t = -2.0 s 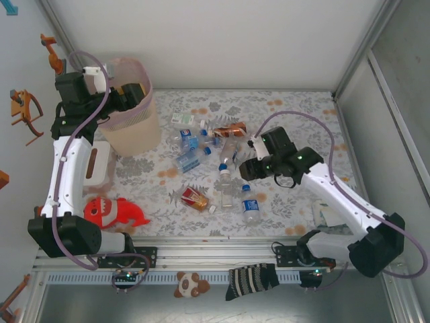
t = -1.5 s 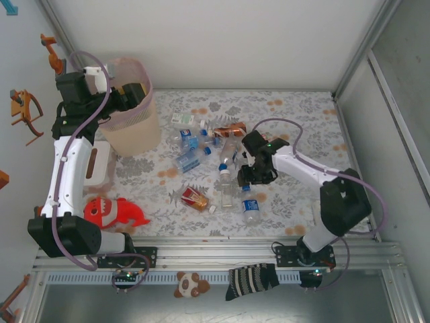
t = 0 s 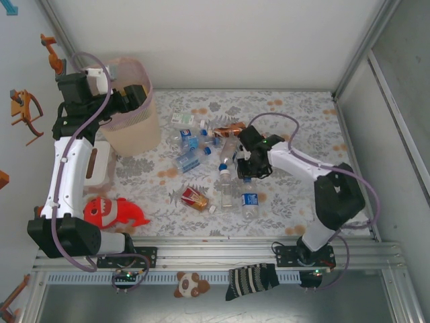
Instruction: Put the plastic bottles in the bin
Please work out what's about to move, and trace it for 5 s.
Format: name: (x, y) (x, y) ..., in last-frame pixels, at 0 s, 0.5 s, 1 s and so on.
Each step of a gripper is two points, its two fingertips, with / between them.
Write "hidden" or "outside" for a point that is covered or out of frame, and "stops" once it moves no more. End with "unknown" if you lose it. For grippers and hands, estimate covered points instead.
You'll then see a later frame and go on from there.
clear Pepsi bottle with blue cap: (249, 198) (249, 173) (241, 149) (221, 172) (201, 187) (182, 193) (171, 201) stops
bottle with red and gold label: (197, 200) (197, 200) (197, 200) (197, 200) (191, 209) (180, 224) (174, 233) (174, 233) (175, 232) (177, 231) (179, 230)
clear bottle with green label and white cap: (226, 189) (226, 189) (226, 189) (226, 189) (238, 188) (258, 187) (270, 186) hidden hidden hidden hidden
robot's left gripper: (129, 93)/(144, 90) (148, 92)/(161, 95) (186, 104)/(194, 118) (220, 122)/(220, 145) (232, 134)/(231, 156) (223, 132)/(226, 151) (203, 121)/(212, 137) (175, 107)/(192, 120) (168, 105)/(186, 118) stops
robot's right gripper: (244, 175)/(249, 175) (245, 145)/(251, 144) (244, 118)/(249, 115) (234, 117)/(238, 111) (236, 111)/(236, 111) (242, 128)/(242, 128) (222, 169)/(224, 166) (196, 199)/(207, 194) (172, 219)/(189, 210) (167, 228)/(181, 222) (170, 227)/(182, 221)

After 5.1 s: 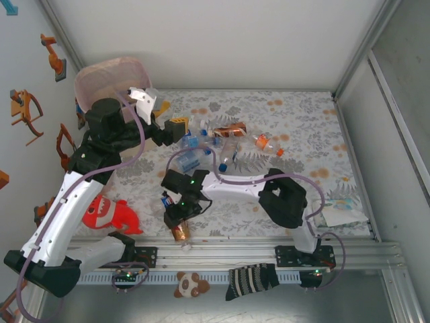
bottle with red and gold label: (179, 230) (196, 197) (215, 152) (214, 131) (208, 129) (193, 114) (157, 89) (123, 93) (102, 95) hidden hidden
robot's left gripper: (168, 105)/(185, 119) (169, 106)/(186, 120) (187, 117)/(197, 134) (205, 128)/(209, 144) (212, 134)/(210, 145) (199, 120)/(201, 129) (135, 78)/(148, 80) (97, 83)/(111, 80) (94, 100)/(106, 95) (100, 111)/(114, 105) (104, 110)/(121, 103)
robot's right gripper: (173, 224)/(185, 218) (187, 193)/(199, 188) (220, 139)/(232, 136) (211, 122)/(222, 116) (206, 129)/(213, 120) (216, 127)/(230, 115) (225, 123)/(243, 113) (226, 124)/(244, 115) (227, 126)/(245, 117) stops

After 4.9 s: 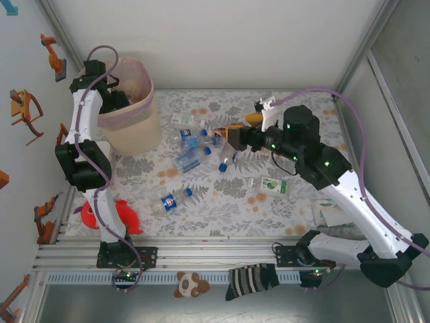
clear Pepsi bottle with blue cap: (171, 201) (171, 201) (171, 201) (171, 201) (171, 201) (171, 201) (171, 201) (172, 198) (177, 184) (177, 149) (159, 106)
robot's left gripper: (103, 112)/(121, 105) (104, 96)/(124, 90) (125, 99)/(143, 103) (160, 142)/(170, 156) (166, 181)/(173, 198) (161, 188)/(169, 207) (165, 196)/(171, 211) (166, 198)/(171, 210) (173, 180)/(179, 190) (177, 145)/(185, 155) (161, 100)/(173, 108)
robot's right gripper: (228, 127)/(246, 118) (229, 127)/(248, 118) (229, 129)/(248, 120) (229, 134)/(248, 125) (233, 138)/(251, 127) (233, 140)/(251, 129) (236, 142)/(254, 130) stops

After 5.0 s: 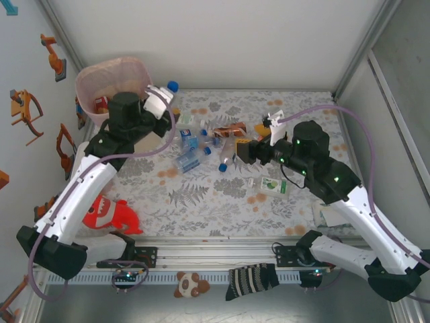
clear Pepsi bottle with blue cap: (159, 106) hidden hidden (132, 90) (133, 93) (132, 97) stops
robot's left gripper: (162, 101)/(173, 109) (117, 65)/(130, 67) (118, 80)/(130, 81) (130, 99)/(140, 100) (129, 101)/(145, 103) (128, 87)/(145, 89) (130, 92)/(148, 95) (131, 98)/(148, 101) (135, 105)/(152, 108) (138, 106)/(156, 109) (141, 107)/(158, 110)
robot's right gripper: (237, 139)/(255, 128) (236, 138)/(254, 126) (235, 138)/(253, 127) (235, 138)/(253, 127) (236, 138)/(254, 126) (236, 137)/(255, 126) (247, 135)/(268, 129) (265, 150)/(282, 163) (267, 169)/(276, 192) (269, 166)/(273, 189) (271, 168)/(272, 191)

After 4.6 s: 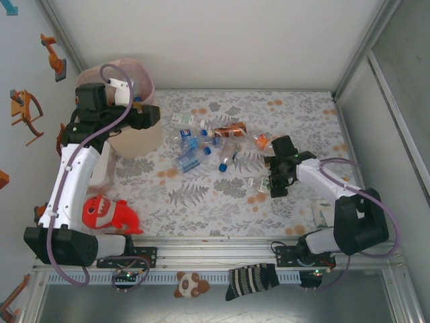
clear bottle with green label and white cap: (270, 186) (270, 189) (270, 192) (273, 185) (277, 162) (265, 137) (250, 125) (245, 120) (237, 112) (206, 96) (140, 77)
robot's left gripper: (140, 106)/(157, 110) (141, 107)/(158, 110) (143, 107)/(160, 110) (144, 107)/(161, 111) (168, 107)/(182, 115) (208, 119)/(219, 129) (229, 120)/(239, 130) (239, 125)/(245, 133) (234, 124)/(240, 130) (196, 99)/(204, 104) (129, 83)/(140, 83)
robot's right gripper: (269, 168)/(272, 191) (271, 168)/(272, 191) (274, 185)/(275, 205) (277, 186)/(278, 201) (281, 149)/(288, 162) (267, 120)/(275, 129) (250, 112)/(258, 120) (244, 111)/(252, 118) (243, 110)/(254, 120) (251, 112)/(265, 122) (251, 114)/(266, 123)

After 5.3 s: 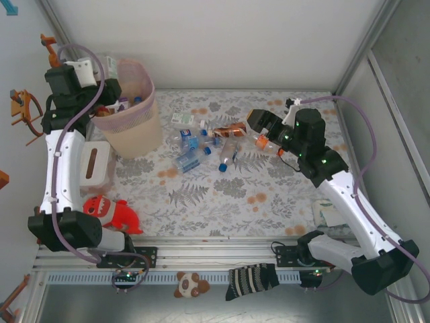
clear bottle with green label and white cap: (107, 76) (105, 86) (103, 95) (102, 103) (106, 106) (109, 108) (109, 108) hidden hidden hidden hidden
clear bottle with orange label and cap: (266, 143) (266, 143) (266, 143) (266, 143) (266, 143) (266, 143) (266, 143) (266, 143) (266, 142) (266, 141) (264, 130)
robot's left gripper: (103, 86)/(114, 84) (93, 96)/(105, 93) (98, 98)/(109, 95) (105, 105)/(108, 104) (113, 112)/(117, 111) (111, 94)/(118, 92) (118, 92)/(125, 88) (132, 94)/(140, 90) (136, 94)/(143, 90) (141, 95)/(148, 91) (157, 89)/(164, 88)
robot's right gripper: (251, 114)/(266, 123) (250, 114)/(266, 123) (252, 119)/(269, 128) (253, 124)/(270, 133) (256, 124)/(273, 134) (263, 134)/(283, 136) (264, 137)/(282, 135) (254, 136)/(270, 132) (256, 141)/(269, 137) (258, 139)/(269, 135) (257, 121)/(268, 119)

